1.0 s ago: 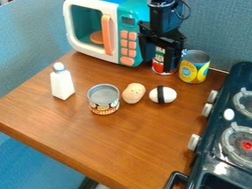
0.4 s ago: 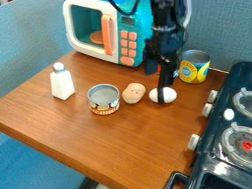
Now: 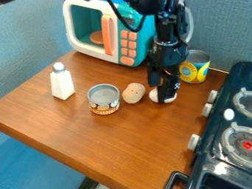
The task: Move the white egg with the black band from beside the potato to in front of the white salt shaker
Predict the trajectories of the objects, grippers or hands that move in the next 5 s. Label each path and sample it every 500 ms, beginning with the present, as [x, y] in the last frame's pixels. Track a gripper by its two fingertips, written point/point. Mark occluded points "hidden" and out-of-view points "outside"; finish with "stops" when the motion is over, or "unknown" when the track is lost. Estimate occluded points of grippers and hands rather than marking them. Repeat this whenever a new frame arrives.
white egg with black band: [163, 95] [169, 98] [161, 98] [140, 97] [118, 97] [84, 96] [41, 96] [40, 109] [44, 117] [47, 118] [53, 119]
black robot gripper: [153, 86]/[165, 100] [160, 93]/[173, 107] [151, 95]/[165, 108] [129, 96]/[146, 108] [108, 97]/[128, 108] [74, 99]/[96, 107] [31, 101]/[55, 105] [30, 115]/[52, 116] [33, 123]/[55, 123] [33, 126]/[58, 126] [34, 114]/[62, 114]

